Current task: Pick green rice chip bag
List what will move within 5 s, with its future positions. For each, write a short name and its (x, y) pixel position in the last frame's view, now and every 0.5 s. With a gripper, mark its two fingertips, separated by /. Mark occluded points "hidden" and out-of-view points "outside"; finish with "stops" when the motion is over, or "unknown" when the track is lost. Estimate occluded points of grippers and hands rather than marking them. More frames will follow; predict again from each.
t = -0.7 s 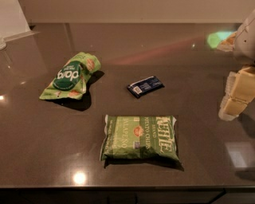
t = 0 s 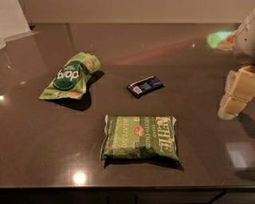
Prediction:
robot gripper: (224, 117)/(218, 47) (192, 111)/(197, 48) (161, 104)/(175, 49) (132, 99)/(155, 51) (107, 96)/(134, 53) (89, 94)/(124, 57) (72, 92)/(115, 62) (59, 90)/(107, 66) (56, 90)/(105, 67) (58, 89)/(101, 70) (70, 88)/(92, 76)

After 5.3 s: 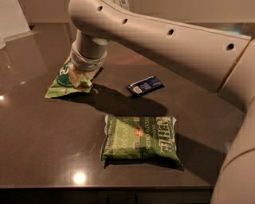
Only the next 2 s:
green rice chip bag: (75, 75) (78, 71) (77, 63) (74, 52) (71, 41)
robot gripper: (77, 86)/(88, 79) (81, 78)/(89, 73) (82, 66)/(88, 62) (80, 52)/(86, 48) (78, 39)/(84, 33)

